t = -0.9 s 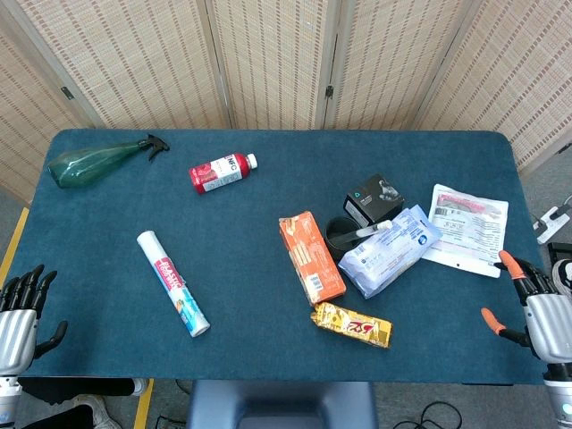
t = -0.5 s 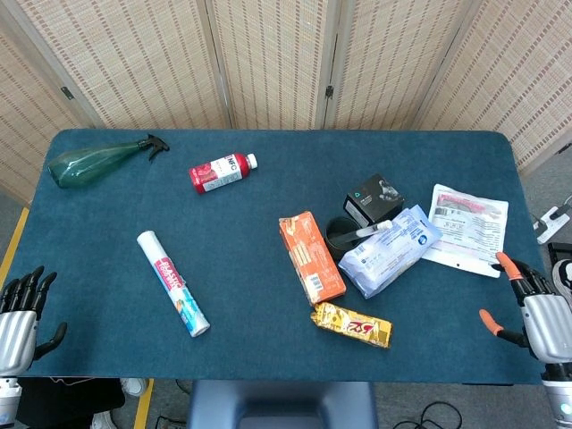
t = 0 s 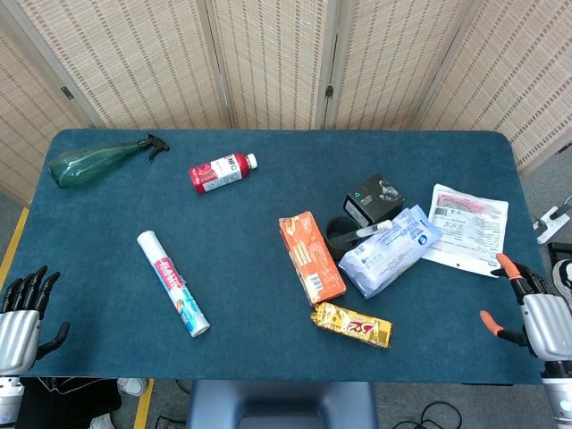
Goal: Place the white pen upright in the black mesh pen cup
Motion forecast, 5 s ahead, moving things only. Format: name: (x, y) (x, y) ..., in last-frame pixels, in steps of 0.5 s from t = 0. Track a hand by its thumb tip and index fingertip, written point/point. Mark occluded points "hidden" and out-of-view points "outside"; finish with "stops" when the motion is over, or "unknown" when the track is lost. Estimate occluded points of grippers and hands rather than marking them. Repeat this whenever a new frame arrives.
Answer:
white pen: (361, 232) (361, 232) (361, 232) (361, 232) (361, 232) (358, 232) (357, 231) (357, 225) (387, 223) (402, 224) (404, 227)
right robot hand: (483, 313)/(499, 256) (453, 279)/(460, 235) (418, 252)/(419, 221) (383, 241)/(382, 219) (368, 239)/(368, 223) (362, 237)/(362, 224) (362, 235)/(361, 223) (359, 230)/(357, 215) (393, 226)/(390, 210) (404, 229)/(404, 213) (409, 230)/(408, 215)

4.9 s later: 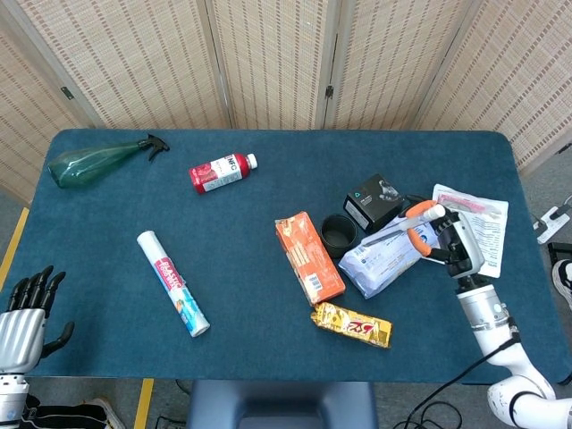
white pen: (403, 226) (407, 228) (410, 228) (411, 227) (409, 225) (413, 219) (400, 218) (377, 217) (354, 214) (358, 223) (361, 231)
right robot hand: (409, 230)/(408, 214) (410, 232)/(409, 217) (413, 232)/(412, 217) (414, 231)/(413, 216) (413, 229)/(412, 213) (414, 224)/(414, 209) (404, 222)/(403, 208) (380, 219)/(381, 204) (357, 216)/(359, 198) (361, 222)/(370, 187) (365, 227)/(379, 179)

